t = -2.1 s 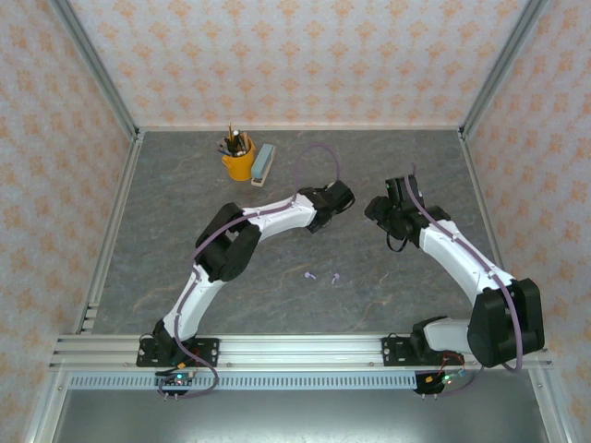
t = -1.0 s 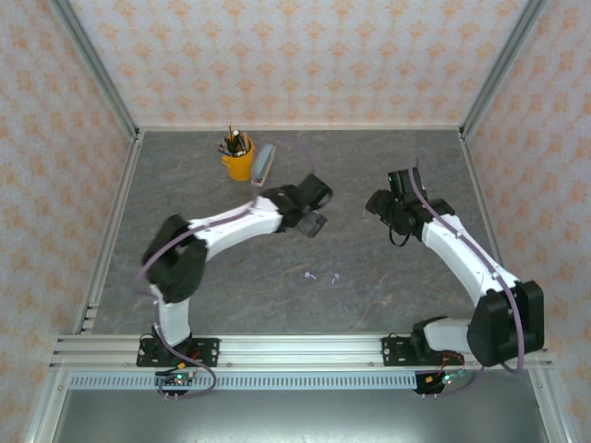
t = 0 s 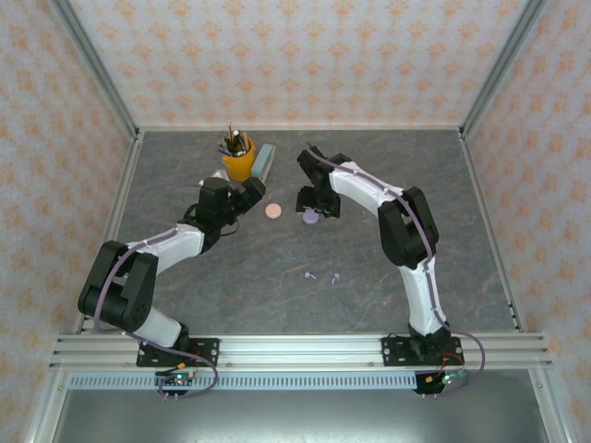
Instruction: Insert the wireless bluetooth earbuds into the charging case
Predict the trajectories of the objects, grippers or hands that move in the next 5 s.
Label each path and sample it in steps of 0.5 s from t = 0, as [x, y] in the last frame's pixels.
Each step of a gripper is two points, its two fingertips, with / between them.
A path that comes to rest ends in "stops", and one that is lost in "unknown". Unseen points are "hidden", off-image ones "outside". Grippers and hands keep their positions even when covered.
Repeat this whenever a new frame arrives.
purple charging case: [311, 216] [311, 216] [311, 216] [309, 218] [309, 215] [318, 211] [320, 221] [320, 228] [320, 228] hidden hidden
robot's left gripper: [242, 203]/[261, 186] [245, 204]/[262, 185] [246, 205]/[262, 186] [247, 207]/[263, 188] [254, 213]/[269, 195] [270, 216]/[286, 201] [274, 216]/[290, 201] stops
robot's right gripper: [304, 212]/[327, 215] [302, 216]/[322, 217] [302, 216]/[320, 217] [302, 218]/[317, 219] [305, 211]/[318, 215] [314, 206]/[327, 212] [316, 217]/[329, 221] [313, 226]/[331, 230] stops

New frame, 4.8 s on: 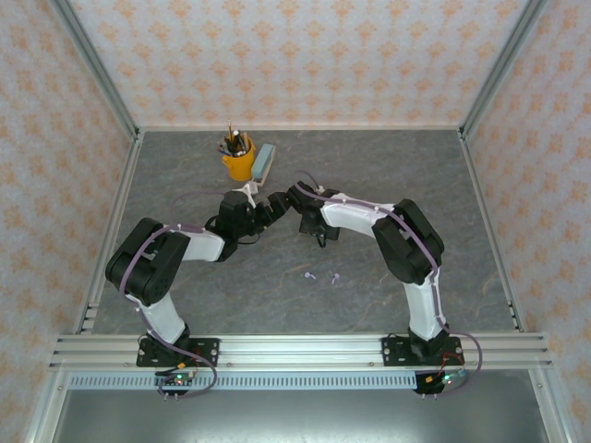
purple charging case: hidden hidden hidden [318, 216] [318, 207] [317, 201] hidden hidden hidden hidden hidden
robot's left gripper: [274, 214]/[291, 200] [275, 213]/[291, 200] [275, 213]/[292, 200] [269, 214]/[288, 203] [275, 220]/[294, 213] [285, 217]/[303, 212] [295, 209]/[310, 204] [300, 203]/[313, 198] [305, 200]/[316, 194] [309, 195]/[317, 192] [312, 192]/[317, 190]
robot's right gripper: [312, 228]/[330, 231] [313, 227]/[328, 231] [310, 228]/[324, 232] [314, 211]/[329, 216] [312, 200]/[326, 207] [308, 194]/[321, 202] [307, 190]/[320, 200] [307, 189]/[320, 199] [306, 187]/[319, 197] stops

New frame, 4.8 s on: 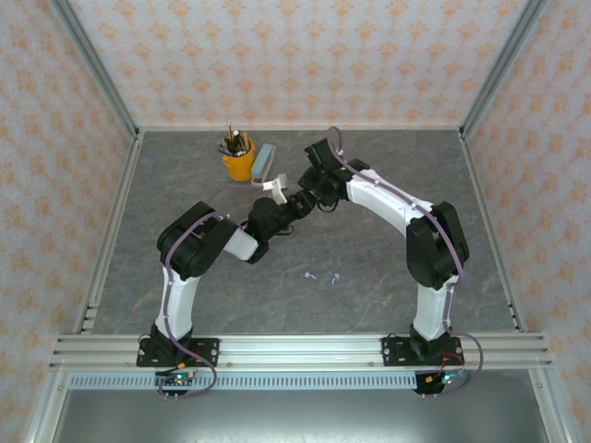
purple charging case: hidden hidden hidden hidden [309, 208] [325, 212] [328, 216] [329, 214] [329, 215] [329, 213] [330, 210]
robot's left gripper: [311, 193]/[317, 190] [312, 192]/[317, 190] [312, 203]/[316, 201] [307, 206]/[311, 204] [310, 215]/[313, 213] [324, 217]/[328, 218] [327, 221]/[330, 222] [328, 219]/[332, 220] [326, 222]/[329, 223] [328, 220]/[330, 220] [329, 216]/[332, 217]
robot's right gripper: [306, 184]/[318, 194] [306, 184]/[318, 194] [307, 194]/[318, 204] [306, 194]/[322, 207] [338, 177]/[352, 193] [349, 191]/[364, 206] [341, 205]/[354, 216] [335, 208]/[347, 217] [334, 212]/[346, 221] [342, 217]/[354, 226] [343, 209]/[349, 219]

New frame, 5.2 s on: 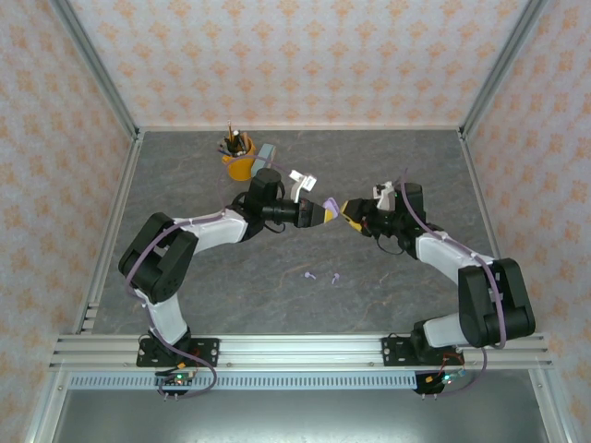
purple charging case: [331, 209] [332, 209] [334, 210] [334, 210] [333, 209] [332, 209] [334, 207] [338, 199] [336, 192] [323, 194] [319, 197]
robot's left gripper: [330, 214]/[332, 215] [331, 215]/[333, 216] [332, 218]/[334, 219] [333, 215]/[335, 217] [333, 216]/[334, 217] [332, 216]/[334, 217] [332, 216]/[335, 218] [331, 214]/[338, 218] [304, 175]/[317, 183] [304, 200]/[313, 205] [307, 200]/[314, 204]
robot's right gripper: [341, 210]/[346, 218] [340, 216]/[345, 221] [348, 210]/[353, 215] [345, 212]/[349, 216] [340, 210]/[344, 213] [337, 210]/[341, 213] [338, 211]/[339, 212] [342, 205]/[342, 205] [343, 196]/[343, 197] [331, 195]/[331, 195] [322, 201]/[322, 201]

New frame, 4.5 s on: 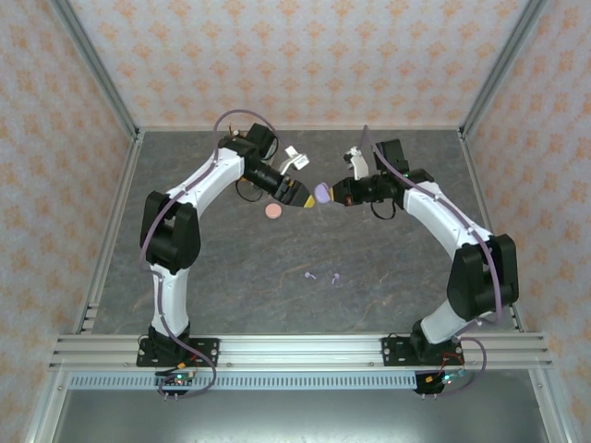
purple charging case: [323, 194] [319, 197] [315, 200] [312, 202] [311, 200] [313, 202] [299, 182] [291, 186] [279, 177] [272, 170] [276, 170]
robot's left gripper: [304, 201]/[313, 205] [307, 200]/[314, 204] [308, 204]/[312, 206] [308, 208]/[311, 209] [310, 208]/[311, 208] [310, 209]/[311, 210] [299, 189]/[302, 192] [290, 189]/[295, 192] [272, 175]/[278, 176] [267, 168]/[273, 170] [281, 174]/[286, 178]
robot's right gripper: [331, 195]/[331, 195] [321, 201]/[321, 201] [316, 203]/[316, 203] [317, 203]/[317, 203] [319, 201]/[319, 201] [318, 192]/[332, 189] [355, 196]/[375, 200] [336, 237]/[356, 239] [319, 264]/[339, 263] [314, 261]/[332, 259] [332, 262]/[349, 266]

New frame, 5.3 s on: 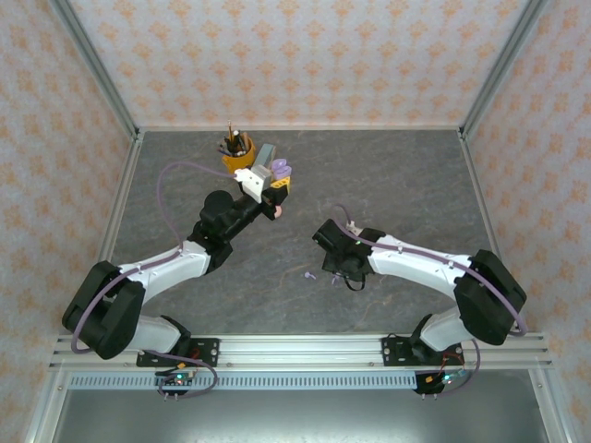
purple charging case: [281, 171] [280, 170] [279, 169] [279, 169] [279, 169] [279, 169] [280, 169] [285, 167] [293, 163] stops
robot's left gripper: [283, 174]/[287, 177] [282, 173]/[287, 177] [281, 173]/[286, 176] [280, 172]/[285, 176] [280, 172]/[285, 175] [280, 172]/[285, 175] [281, 172]/[286, 175] [285, 174]/[290, 178] [294, 165]/[299, 170] stops
robot's right gripper: [333, 264]/[349, 269] [333, 264]/[349, 270] [335, 271]/[347, 275] [331, 273]/[343, 277] [331, 273]/[340, 275] [335, 274]/[340, 276] [343, 246]/[348, 248] [348, 173]/[353, 175] [331, 145]/[336, 146] [311, 142]/[316, 142] [305, 149]/[309, 148]

